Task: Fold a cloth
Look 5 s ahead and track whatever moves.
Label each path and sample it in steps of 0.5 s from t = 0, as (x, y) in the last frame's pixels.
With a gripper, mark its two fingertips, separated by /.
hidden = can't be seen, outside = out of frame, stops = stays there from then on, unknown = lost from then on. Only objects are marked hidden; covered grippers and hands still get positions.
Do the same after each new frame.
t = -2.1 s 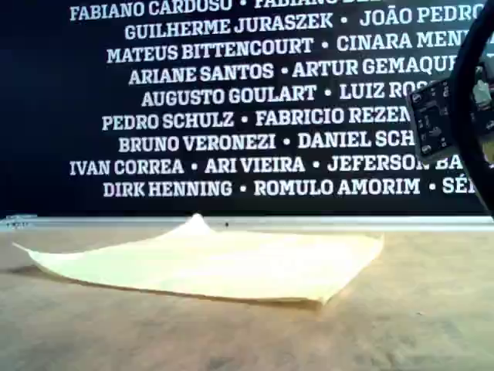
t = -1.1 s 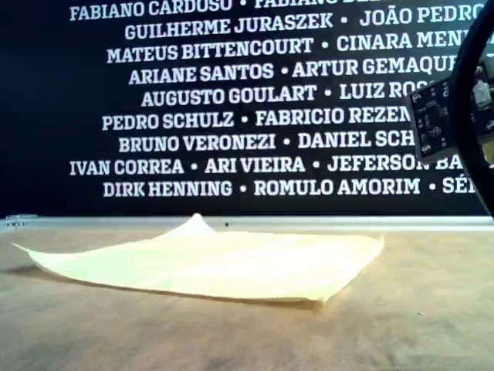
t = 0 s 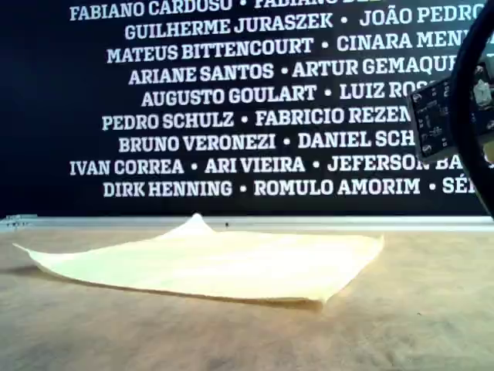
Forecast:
left gripper: outside outside outside outside outside outside (7, 272)/(22, 250) (30, 269)/(50, 246) (42, 267)/(60, 245) (42, 267)/(60, 246) (42, 267)/(58, 249)
right gripper: (492, 186)/(492, 172) (492, 184)/(492, 169) (486, 161)/(476, 145) (467, 148)/(455, 128) (370, 188)/(363, 160) (346, 281)/(336, 247) (333, 298)/(322, 264) (318, 305)/(309, 274) (313, 304)/(305, 275) (310, 301)/(301, 274) (306, 298)/(300, 276)

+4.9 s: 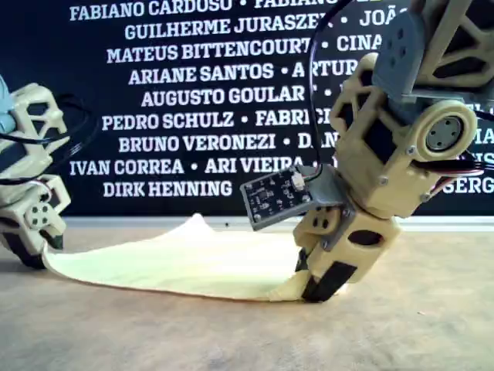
pale yellow cloth: (215, 263) (214, 263) (211, 263) (205, 265) (211, 254) (220, 239) (226, 233) (229, 235) (231, 237) (233, 242) (233, 245)
left gripper: (42, 267)/(59, 247) (41, 267)/(51, 256) (44, 271)/(53, 262) (16, 268)/(24, 259) (36, 246)/(43, 237) (68, 219)/(74, 211) (96, 210)/(101, 203) (116, 214)/(121, 208) (119, 225)/(125, 216) (121, 229)/(128, 211) (108, 172)/(118, 145)
right gripper: (306, 298)/(299, 273) (306, 298)/(303, 287) (314, 295)/(311, 286) (346, 278)/(343, 269) (353, 246)/(350, 238) (355, 210)/(352, 203) (350, 202)/(348, 196) (346, 210)/(343, 205) (354, 210)/(351, 204) (368, 206)/(364, 197) (397, 155)/(390, 139)

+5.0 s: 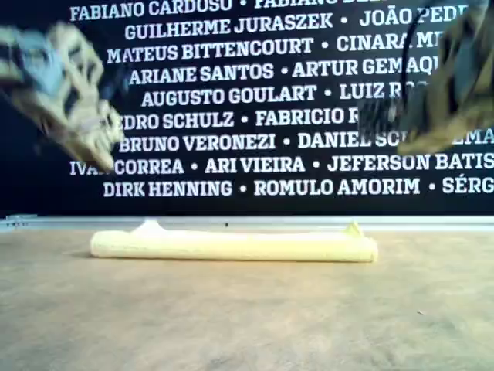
left gripper: (108, 172)/(118, 145) (15, 21)/(18, 0) outside outside outside outside outside (41, 255)/(63, 215) (74, 255)/(92, 217) (107, 256)/(121, 218) (117, 255)/(129, 222)
right gripper: (397, 155)/(390, 139) (414, 17)/(408, 0) (421, 82)/(418, 50) (454, 129)/(447, 101) (486, 176)/(475, 151) (469, 170)/(455, 146) (412, 180)/(403, 150) (372, 254)/(363, 227) (367, 258)/(360, 229) (362, 261)/(356, 232) (359, 261)/(355, 239)

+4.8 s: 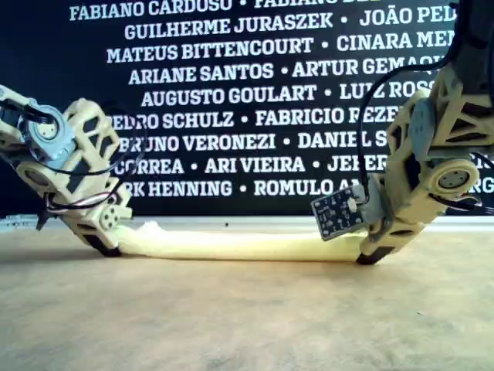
pale yellow cloth: (236, 245) (236, 245) (235, 245) (230, 246) (232, 245) (220, 250) (198, 260) (192, 270) (191, 275) stops
left gripper: (117, 255)/(130, 218) (117, 255)/(129, 228) (116, 255)/(122, 247) (101, 256)/(107, 247) (91, 233)/(97, 223) (56, 240)/(63, 230) (11, 275)/(18, 264) (2, 286)/(11, 261) (0, 286)/(8, 253) outside outside
right gripper: (360, 262)/(355, 233) (357, 260)/(355, 247) (351, 248)/(350, 242) (355, 244)/(354, 237) (364, 237)/(362, 229) (371, 238)/(369, 230) (375, 248)/(373, 238) (385, 264)/(378, 244) (393, 263)/(382, 233) (400, 239)/(389, 206) (394, 169)/(385, 137)

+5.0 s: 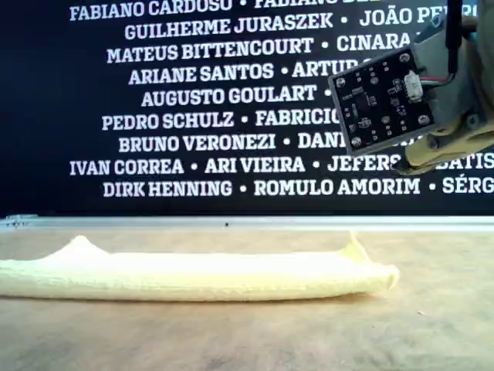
pale yellow cloth: (191, 275) (191, 275) (191, 275) (191, 275) (190, 274) (188, 273) (182, 270) (156, 258) (133, 250) (121, 258) (110, 265)
right gripper: (394, 169)/(385, 137) (395, 216)/(384, 179) (392, 259)/(379, 222) (386, 291)/(372, 255) (370, 280)/(361, 253) (355, 269)/(349, 251) (316, 252)/(314, 242) (183, 211)/(182, 203) (74, 182)/(72, 175) (57, 197)/(52, 186) (41, 213)/(33, 197)

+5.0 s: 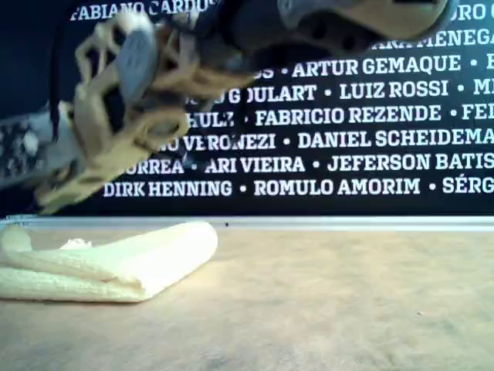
right gripper: (41, 213)/(33, 197) (129, 142)/(122, 127) (238, 81)/(232, 67) (405, 77)/(401, 64) (457, 141)/(450, 127) (489, 193)/(483, 179) (492, 226)/(489, 214) (492, 253)/(492, 241) (492, 252)/(492, 241) (492, 252)/(492, 240) (487, 252)/(485, 241)

